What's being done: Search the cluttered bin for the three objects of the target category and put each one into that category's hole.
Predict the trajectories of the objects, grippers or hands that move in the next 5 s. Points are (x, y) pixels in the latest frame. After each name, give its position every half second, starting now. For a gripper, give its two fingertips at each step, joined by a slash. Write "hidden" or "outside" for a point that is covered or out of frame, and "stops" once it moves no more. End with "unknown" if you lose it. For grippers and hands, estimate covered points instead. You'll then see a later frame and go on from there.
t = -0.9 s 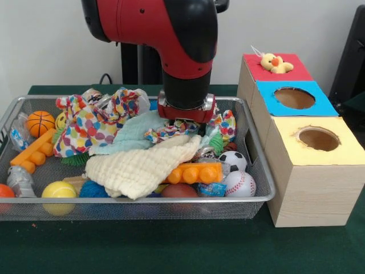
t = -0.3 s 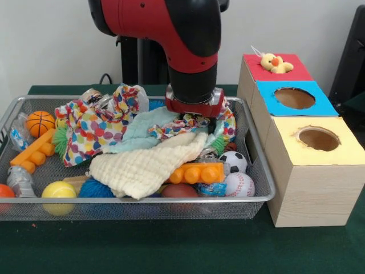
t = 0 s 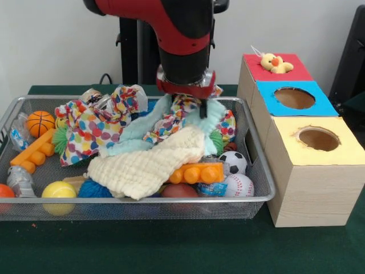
polka dot cloth: (113, 121) (108, 118) (66, 123) (46, 131) (43, 132) stops
light blue cloth: (161, 127) (154, 129) stops
gripper: (196, 116)/(177, 113) (149, 76)/(131, 72) (67, 77)/(50, 70) (46, 101)/(31, 95) (46, 103)/(32, 98) (47, 104)/(32, 98) (46, 104)/(31, 98) (46, 104)/(31, 98) (46, 101)/(30, 95) (51, 97)/(34, 92) (58, 89)/(39, 84)

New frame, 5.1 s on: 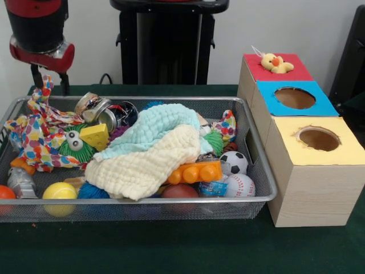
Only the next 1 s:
polka dot cloth: (42, 131) (44, 143) (39, 146)
gripper: (59, 93)/(39, 88) (65, 142)/(46, 139) (55, 146)/(36, 142)

